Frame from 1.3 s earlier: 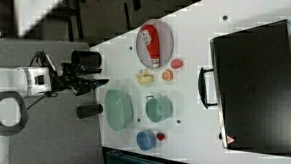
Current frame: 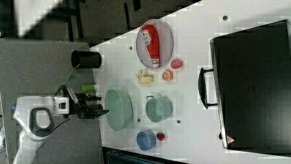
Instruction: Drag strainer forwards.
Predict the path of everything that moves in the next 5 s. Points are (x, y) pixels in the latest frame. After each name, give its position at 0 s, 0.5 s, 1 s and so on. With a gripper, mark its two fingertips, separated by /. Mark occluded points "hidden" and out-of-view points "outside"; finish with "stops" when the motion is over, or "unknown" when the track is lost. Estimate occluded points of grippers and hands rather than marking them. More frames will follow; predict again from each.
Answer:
green oval strainer: (118, 110) (118, 110) (118, 110) (119, 109) (119, 105) (117, 97) (115, 89) (114, 83) (114, 79) (114, 75) (114, 72)
black robot gripper: (102, 98)/(109, 111) (109, 98)/(115, 112) (117, 97)/(120, 112) (119, 94)/(121, 109) (117, 88)/(118, 102) (116, 80)/(118, 94) (115, 72)/(117, 86) (112, 64)/(115, 79) (106, 57)/(110, 72) (100, 50)/(104, 65) (91, 49)/(97, 64)

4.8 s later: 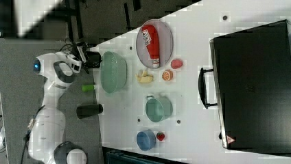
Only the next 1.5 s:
black robot gripper: (96, 46)/(101, 61) (84, 52)/(91, 68) (82, 59)/(90, 77) (96, 65)/(104, 86)

